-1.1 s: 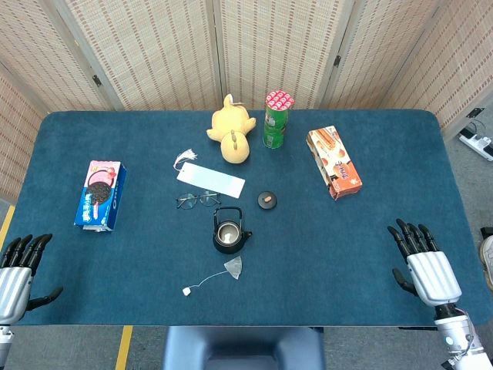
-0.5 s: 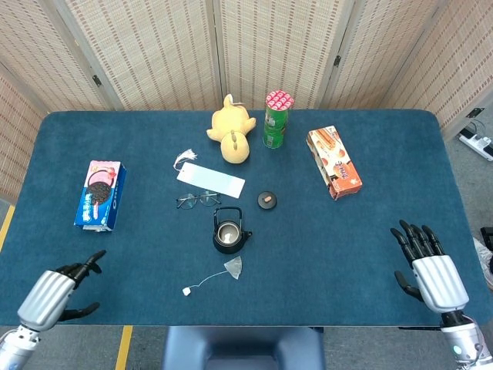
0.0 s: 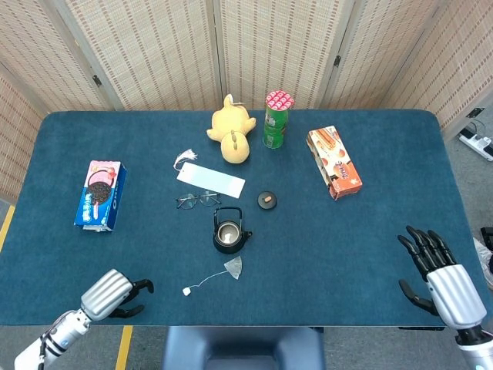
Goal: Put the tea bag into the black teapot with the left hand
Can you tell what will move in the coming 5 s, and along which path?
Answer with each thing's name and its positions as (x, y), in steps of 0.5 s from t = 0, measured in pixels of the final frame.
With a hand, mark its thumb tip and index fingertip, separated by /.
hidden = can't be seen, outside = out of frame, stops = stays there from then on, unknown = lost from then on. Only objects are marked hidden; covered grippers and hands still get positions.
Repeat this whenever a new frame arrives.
white tea bag: (233, 267) (233, 267) (233, 267) (233, 267) (233, 267) (233, 267) (230, 267) hidden (241, 249) (229, 227) (230, 226)
left robot hand: (143, 308)/(152, 291) (170, 307)/(183, 290) (182, 302)/(195, 287) (185, 297)/(195, 288) (187, 293)/(193, 288) (184, 288)/(189, 283) (182, 271)/(187, 266) (207, 250)/(213, 244) (229, 222)/(235, 217) (234, 207)/(240, 203) (219, 223)/(225, 217)
right robot hand: (401, 281)/(398, 237) (404, 286)/(403, 240) (408, 291)/(408, 245) (409, 290)/(408, 244) (406, 289)/(405, 242) (405, 287)/(401, 241) (402, 288)/(399, 243) (401, 292)/(396, 246) (411, 282)/(410, 236) (414, 277)/(415, 230) (415, 277)/(417, 229)

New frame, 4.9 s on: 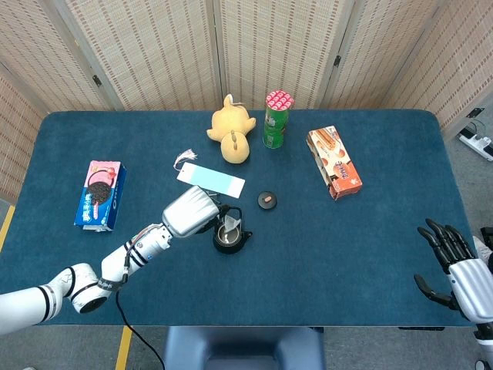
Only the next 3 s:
white tea bag: (230, 224) (229, 234) stops
left robot hand: (220, 217)/(226, 210) (213, 247)/(220, 242) (198, 278)/(203, 274) (193, 291)/(198, 287) (188, 284)/(208, 248) (119, 264)/(128, 216) (69, 288)/(61, 238)
right robot hand: (416, 276)/(418, 228) (411, 281)/(411, 234) (408, 285)/(408, 238) (404, 284)/(401, 239) (404, 284)/(401, 237) (404, 284)/(402, 237) (391, 288)/(382, 244)

